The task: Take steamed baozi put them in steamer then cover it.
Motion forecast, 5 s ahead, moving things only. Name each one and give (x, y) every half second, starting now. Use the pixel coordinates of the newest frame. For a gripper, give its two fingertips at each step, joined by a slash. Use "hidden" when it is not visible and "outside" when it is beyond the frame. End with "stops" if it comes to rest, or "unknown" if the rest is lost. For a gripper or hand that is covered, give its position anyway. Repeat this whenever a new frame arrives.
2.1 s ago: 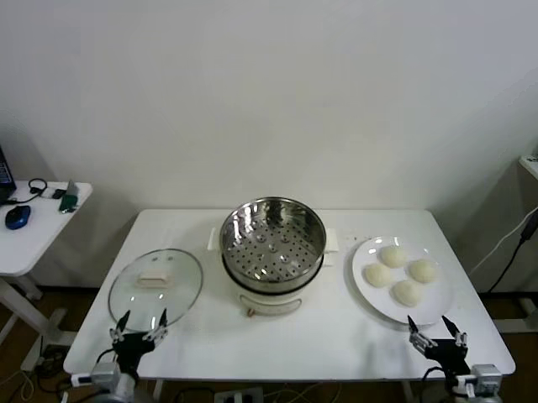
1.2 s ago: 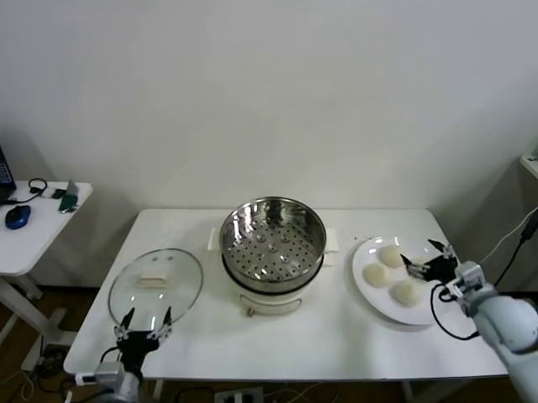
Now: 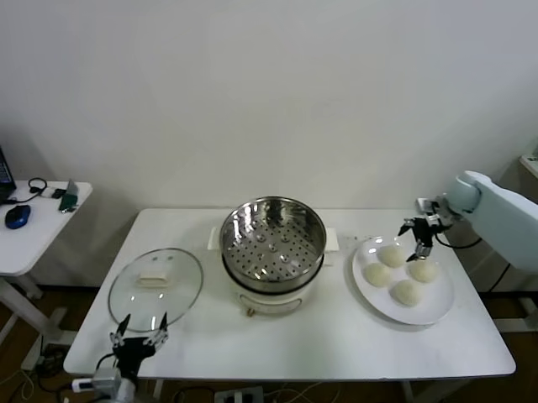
white baozi: (393, 256) (393, 256) (391, 256) (387, 253) (347, 226) (299, 192) (283, 200) (276, 217) (272, 228) stops
robot's right gripper: (399, 236)/(407, 262) (393, 239)/(402, 263) (392, 243)/(400, 265) (388, 240)/(394, 259) (352, 177)/(364, 195) (277, 184)/(300, 195) (268, 219)/(290, 225) (261, 222)/(288, 229) (275, 190)/(303, 205) (371, 199)/(386, 226) (389, 246)/(397, 274)

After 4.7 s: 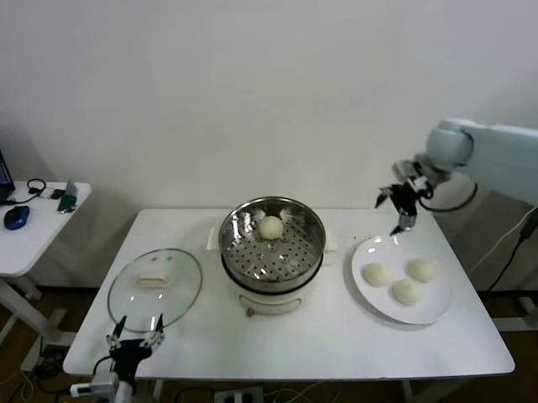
white baozi: (377, 275) (377, 275) (376, 261) (375, 248) (374, 235) (304, 201) (256, 224) (247, 241) stops
robot's right gripper: (386, 224)/(398, 252) (385, 254)/(393, 281) (376, 259)/(382, 285) (375, 260)/(379, 280) (364, 207)/(370, 228) (280, 183)/(286, 206) (248, 223)/(255, 245) (242, 230)/(250, 256) (305, 196)/(318, 224) (404, 238)/(418, 268) (413, 270)/(425, 299)

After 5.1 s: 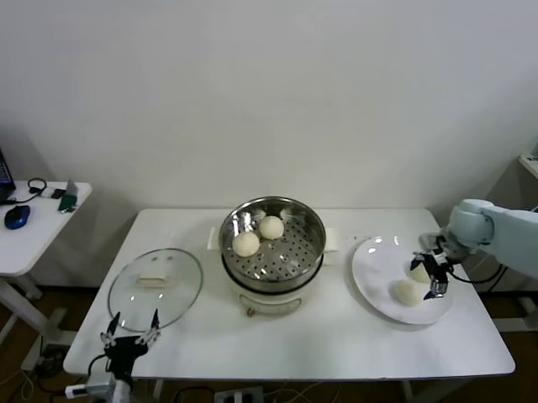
white baozi: (408, 292) (409, 291) (405, 280) (352, 271) (299, 261) (273, 264) stops
robot's right gripper: (412, 272)/(424, 302) (405, 279)/(414, 306) (398, 261)/(409, 286) (328, 194)/(352, 215) (269, 246)/(299, 252) (258, 264)/(288, 268) (289, 219)/(322, 230) (395, 210)/(419, 236) (428, 239)/(446, 266) (423, 252)/(436, 278) (419, 258)/(428, 280)

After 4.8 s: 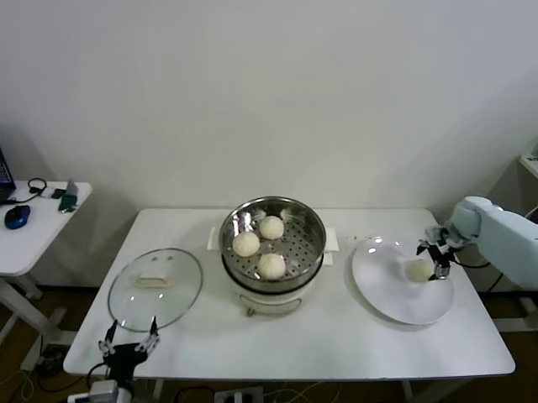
white baozi: (423, 270) (418, 251) (364, 201) (312, 214) (299, 230) (293, 243) stops
robot's left gripper: (116, 320)/(153, 316) (117, 318)/(155, 314) (123, 315)/(160, 312) (119, 315)/(156, 312) (116, 314)/(154, 310) (116, 311)/(153, 307) (117, 306)/(155, 303) (116, 295)/(154, 293) (110, 291)/(149, 290) (97, 277)/(137, 285) (122, 270)/(141, 286)
robot's right gripper: (418, 255)/(429, 281) (415, 243)/(424, 264) (358, 180)/(366, 203) (303, 205)/(312, 229) (296, 232)/(305, 255) (292, 226)/(302, 253) (274, 167)/(270, 197) (329, 136)/(306, 156) (396, 180)/(366, 190) (418, 261)/(386, 263) (416, 304)/(384, 301)

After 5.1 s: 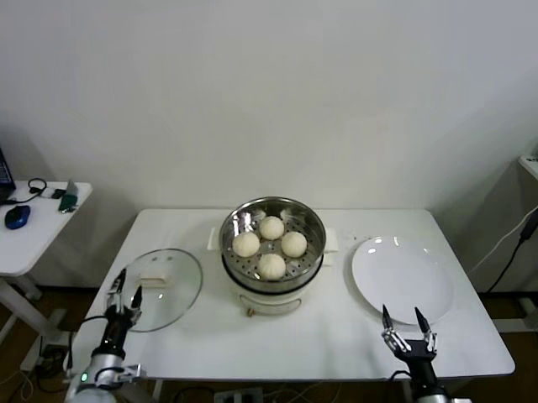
glass lid with white handle: (156, 290) (156, 290) (156, 290) (156, 290) (151, 267) (147, 244) (182, 234) (244, 233) (282, 235) (276, 237) (273, 238)
robot's left gripper: (126, 270)/(142, 287) (137, 269)/(145, 286) (144, 260)/(150, 277) (149, 266)/(151, 274) (145, 266)/(146, 268) (124, 225)/(125, 227) (168, 202)/(169, 204) (239, 200)/(240, 203) (275, 207)/(276, 209) (273, 209)/(273, 211) (268, 213)/(269, 215)
robot's right gripper: (416, 307)/(384, 304) (417, 316)/(385, 312) (421, 322)/(387, 318) (419, 324)/(385, 319) (422, 322)/(388, 318) (425, 321)/(390, 316) (427, 320)/(391, 315) (431, 321)/(395, 315) (437, 324)/(401, 318) (443, 326)/(406, 319) (443, 327)/(406, 320)

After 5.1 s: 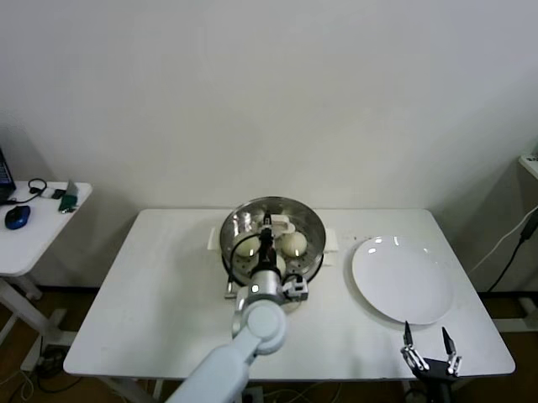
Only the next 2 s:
robot's left gripper: (269, 213)/(269, 215) (270, 208)/(271, 218) (264, 206)/(269, 231) (170, 210)/(200, 230) (139, 252)/(176, 257)
robot's right gripper: (444, 327)/(407, 320) (444, 324)/(407, 318) (441, 321)/(404, 315) (435, 306)/(397, 302) (428, 300)/(391, 298)

